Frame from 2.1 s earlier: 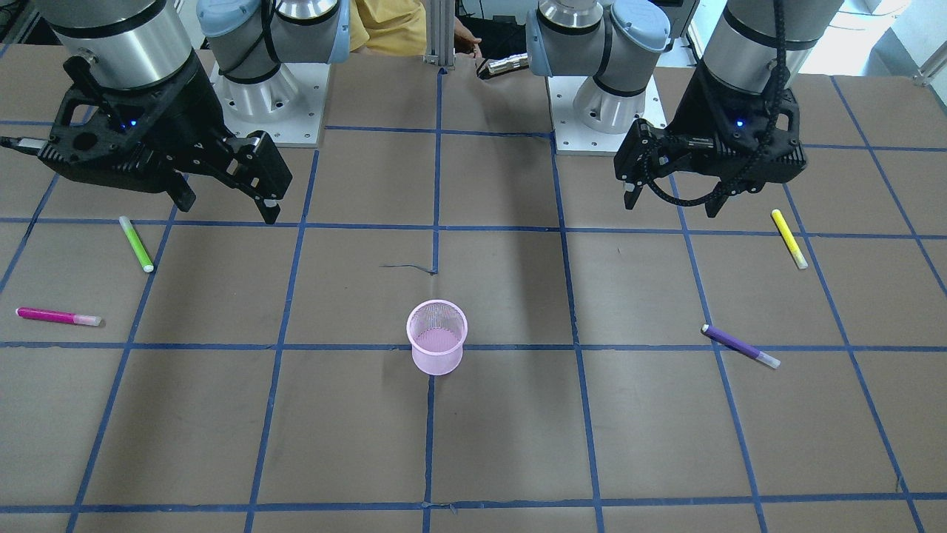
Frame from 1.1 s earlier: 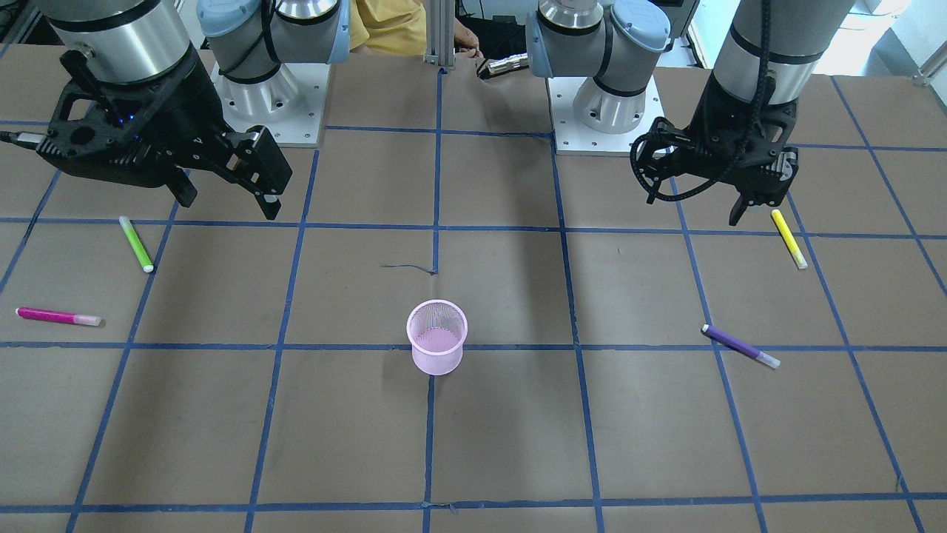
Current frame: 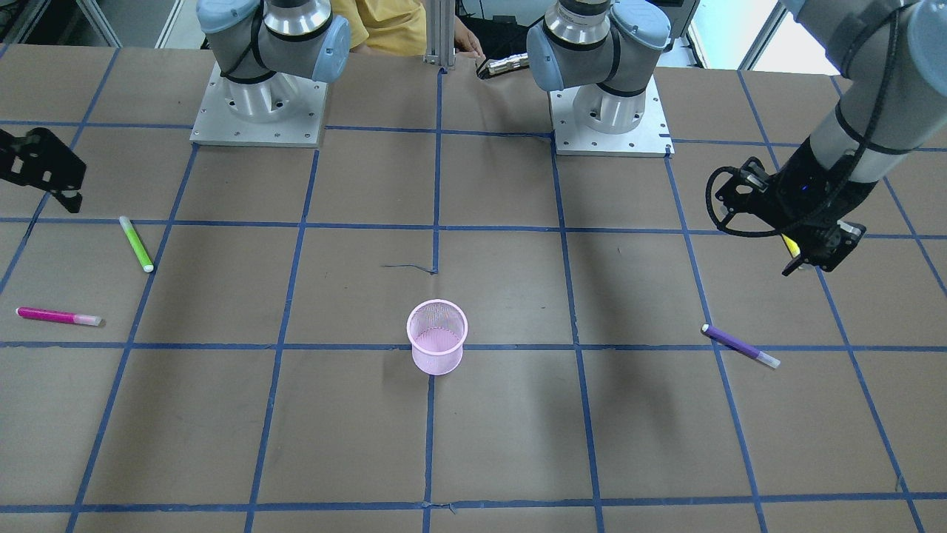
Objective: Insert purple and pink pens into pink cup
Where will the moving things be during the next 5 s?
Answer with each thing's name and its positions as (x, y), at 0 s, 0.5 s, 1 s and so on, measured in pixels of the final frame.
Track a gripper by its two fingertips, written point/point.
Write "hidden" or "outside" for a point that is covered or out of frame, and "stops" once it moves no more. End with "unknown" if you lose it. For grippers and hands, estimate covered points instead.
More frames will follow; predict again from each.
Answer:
pink pen: (59, 317) (59, 317) (59, 317) (59, 317) (59, 317) (59, 317) (59, 317) (59, 317) (52, 308) (43, 298) (65, 287)
robot's left gripper: (783, 270)/(724, 230) (758, 313)/(709, 272) (765, 319)/(722, 278) (771, 350)/(737, 304) (757, 363)/(730, 315) (743, 359)/(722, 311) (733, 358)/(716, 313) (725, 357)/(710, 312) (727, 355)/(711, 311) (727, 352)/(713, 315) (721, 349)/(712, 324)
robot's right gripper: (73, 207)/outside outside outside outside outside (31, 273)/(12, 324) (46, 294)/(27, 338) (47, 302)/(33, 336) (44, 312)/(39, 325) (28, 305)/(22, 318) (26, 275)/(18, 290)

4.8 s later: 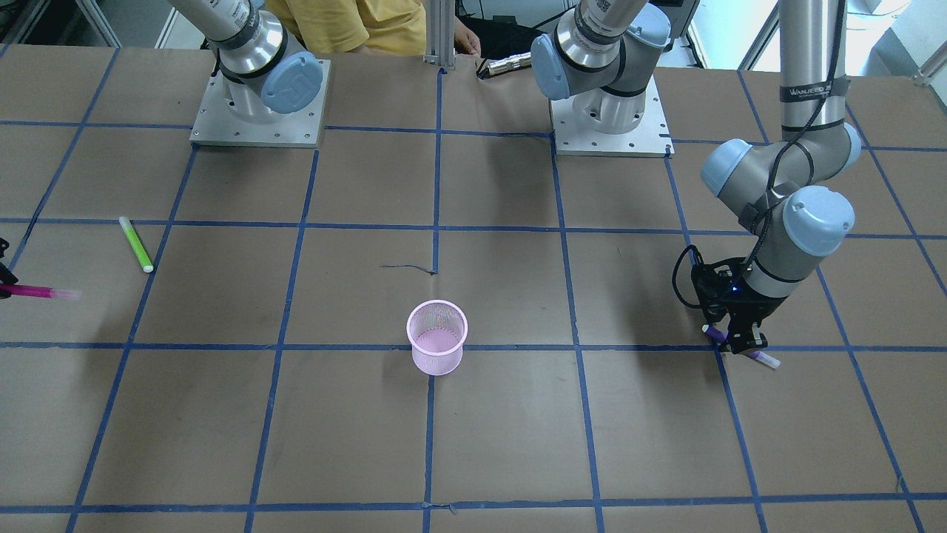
pink pen: (37, 292) (118, 277) (199, 262) (280, 248) (365, 277) (416, 298) (416, 305) (427, 325) (432, 335) stops
purple pen: (740, 346) (744, 344) (748, 343) (752, 341) (750, 343) (750, 346) (745, 344) (733, 344) (685, 342) (608, 335) (551, 325)
robot's left gripper: (723, 350)/(712, 321) (719, 344)/(714, 330) (724, 343)/(721, 335) (731, 347)/(727, 339) (731, 350)/(726, 341) (729, 353)/(725, 344) (725, 348)/(720, 339) (714, 347)/(709, 338) (696, 350)/(690, 340) (619, 344)/(614, 333) (515, 311)/(512, 300)
robot's right gripper: (18, 287)/(11, 301) (52, 254)/(44, 270) (143, 230)/(135, 246) (254, 233)/(247, 249) (360, 264)/(354, 278) (400, 283)/(396, 296) (402, 285)/(397, 299) (409, 283)/(401, 309) (389, 259)/(360, 308) (311, 219)/(252, 267) (285, 187)/(205, 211)

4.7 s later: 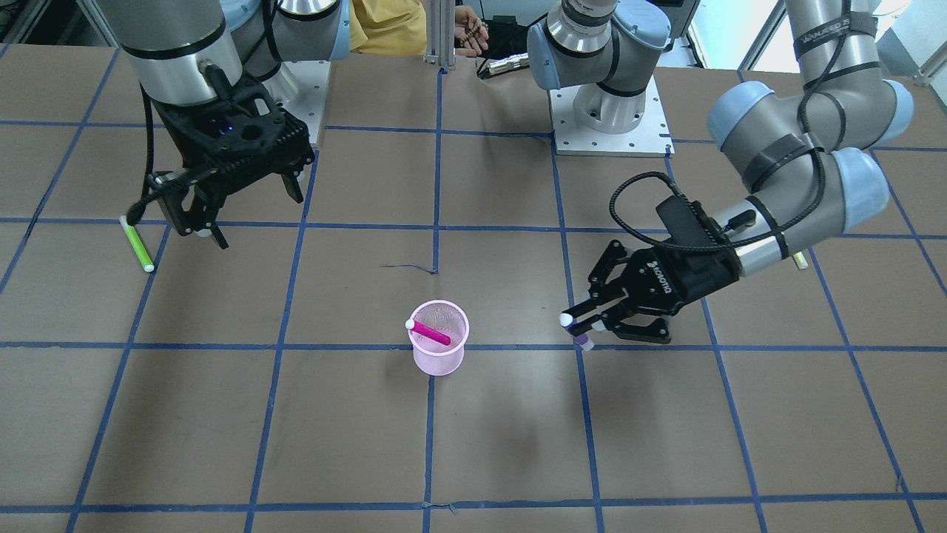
purple pen: (579, 333) (534, 319) (489, 306) (444, 292) (438, 305) (433, 318) (429, 329) stops
robot's left gripper: (568, 330)/(563, 319) (500, 304)/(497, 293) (459, 289)/(457, 279) (435, 289)/(434, 279) (430, 299)/(429, 288) (435, 320)/(431, 276) (478, 361)/(455, 297) (567, 370)/(524, 314) (630, 300)/(571, 259) (648, 246)/(580, 221) (683, 226)/(609, 212)
robot's right gripper: (295, 201)/(226, 241) (283, 180)/(200, 197) (279, 175)/(198, 179) (280, 186)/(199, 190) (277, 190)/(194, 194) (288, 195)/(208, 199) (279, 202)/(198, 205) (265, 203)/(180, 205) (275, 197)/(192, 201) stops

